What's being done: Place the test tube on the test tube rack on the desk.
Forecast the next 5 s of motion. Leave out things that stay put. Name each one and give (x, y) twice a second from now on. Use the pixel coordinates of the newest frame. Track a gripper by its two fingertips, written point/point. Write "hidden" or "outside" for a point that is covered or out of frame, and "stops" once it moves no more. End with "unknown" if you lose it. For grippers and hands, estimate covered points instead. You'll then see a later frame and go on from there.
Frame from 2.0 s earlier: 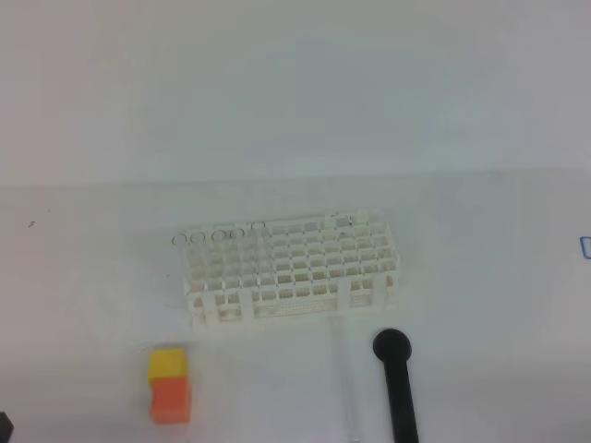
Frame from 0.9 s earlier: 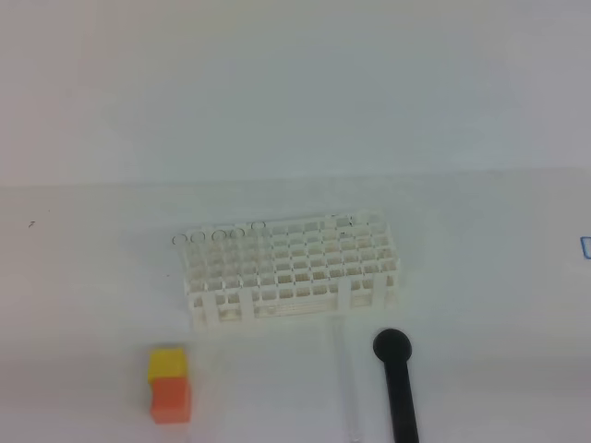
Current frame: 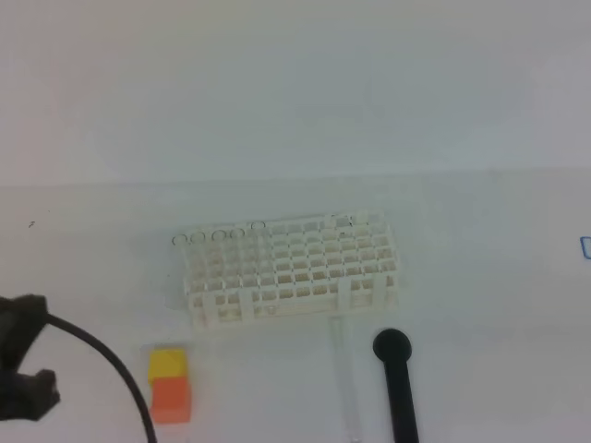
clear glass test tube: (346, 380) (346, 380) (346, 380) (346, 380) (346, 380) (346, 380) (346, 380) (346, 380) (346, 380) (337, 345) (296, 191)
left gripper: (48, 372)/(55, 392) (168, 352)/(175, 360) (7, 377)/(23, 392) (81, 379)/(98, 392) (172, 384)/(196, 396) (273, 391)/(311, 401) (319, 415)/(371, 420) (323, 417)/(371, 421) (334, 422)/(360, 422) (330, 387)/(342, 389) (278, 243)/(291, 248)

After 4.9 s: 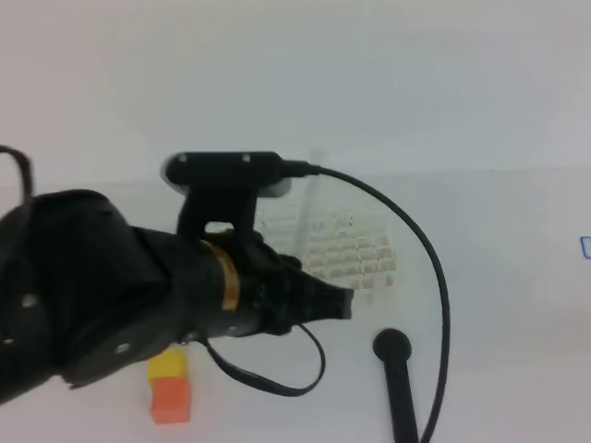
clear glass test tube: (307, 210) (248, 113) (264, 80) (199, 44) (78, 7) (115, 80) (151, 153) (209, 175) (238, 186) stops
left gripper: (289, 258)/(300, 262) (235, 183)/(253, 191) (237, 154)/(259, 163) (179, 111)/(203, 117) (81, 57)/(105, 57) (127, 144)/(151, 149) (172, 230)/(198, 241) (220, 244)/(243, 255) (244, 250)/(266, 261) (241, 247)/(263, 259) (239, 246)/(261, 258)
right gripper: outside outside outside outside outside outside outside outside (326, 218)/(334, 202) (279, 211)/(291, 194) (237, 182)/(262, 158)

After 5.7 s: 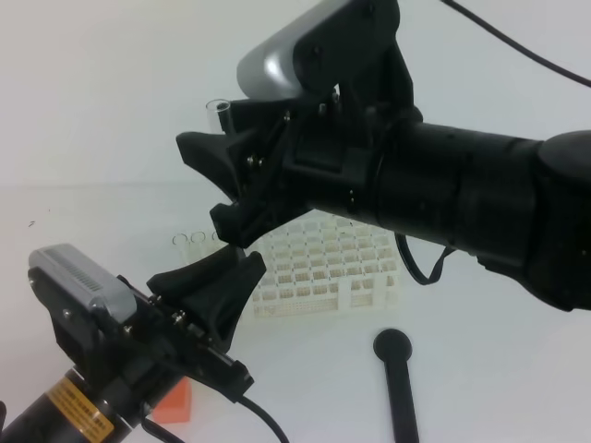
clear glass test tube: (232, 183) (231, 183) (227, 183) (272, 135) (306, 101) (305, 99) (300, 99) (293, 100) (280, 102) stops
left gripper: (235, 245)/(259, 257) (235, 245)/(259, 256) (234, 244)/(257, 254) (171, 280)/(196, 292) (128, 300)/(148, 312) (125, 298)/(145, 311) (127, 300)/(146, 312) (127, 300)/(146, 312) outside outside outside
right gripper: (179, 140)/(222, 107) (182, 129)/(213, 105) (183, 126)/(205, 107) (227, 70)/(251, 51) (259, 30)/(285, 11) (258, 27)/(283, 8) (253, 28)/(278, 9) (243, 31)/(269, 10) (228, 36)/(255, 14) stops

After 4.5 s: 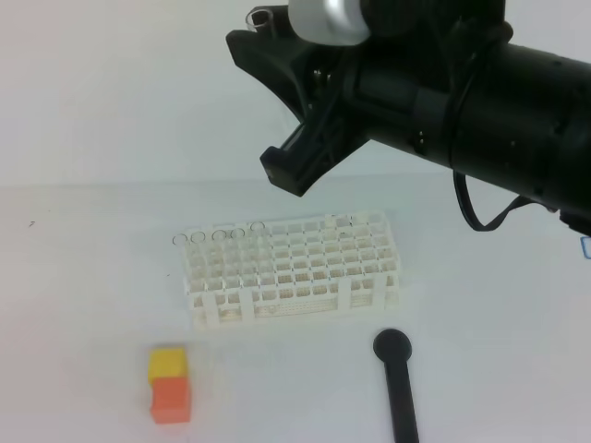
clear glass test tube: (281, 102) (280, 103) (279, 118) (277, 133) (276, 148) (277, 151) (277, 155) (278, 159) (281, 207) (280, 224) (275, 234)
right gripper: (228, 36)/(255, 14) (227, 37)/(254, 14) (228, 52)/(255, 31) (230, 67)/(255, 48) (231, 82)/(256, 65) (237, 86)/(262, 70) (244, 90)/(269, 76) (250, 94)/(275, 82) (261, 150)/(281, 141) (261, 173)/(280, 165) (255, 186)/(275, 178)

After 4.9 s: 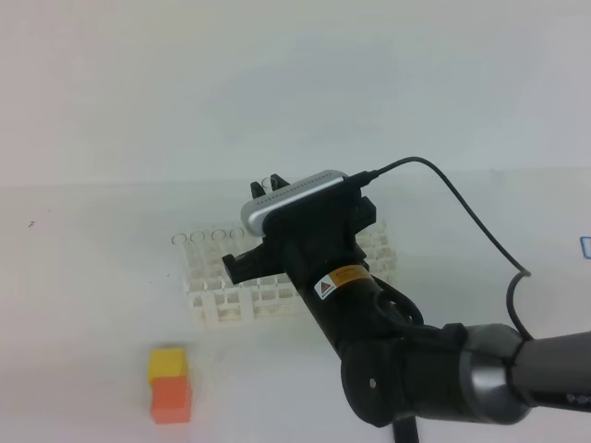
clear glass test tube: (275, 233) (275, 238) (279, 246) (282, 251) (282, 256) (283, 258) (289, 255) stops
right gripper: (255, 184)/(275, 176) (257, 193)/(276, 186) (262, 205)/(282, 197) (265, 210)/(284, 204) (266, 218)/(286, 213) (268, 221)/(287, 216) (271, 212)/(305, 203) (269, 96)/(315, 83) (391, 52)/(426, 45) (513, 9)/(537, 8) outside

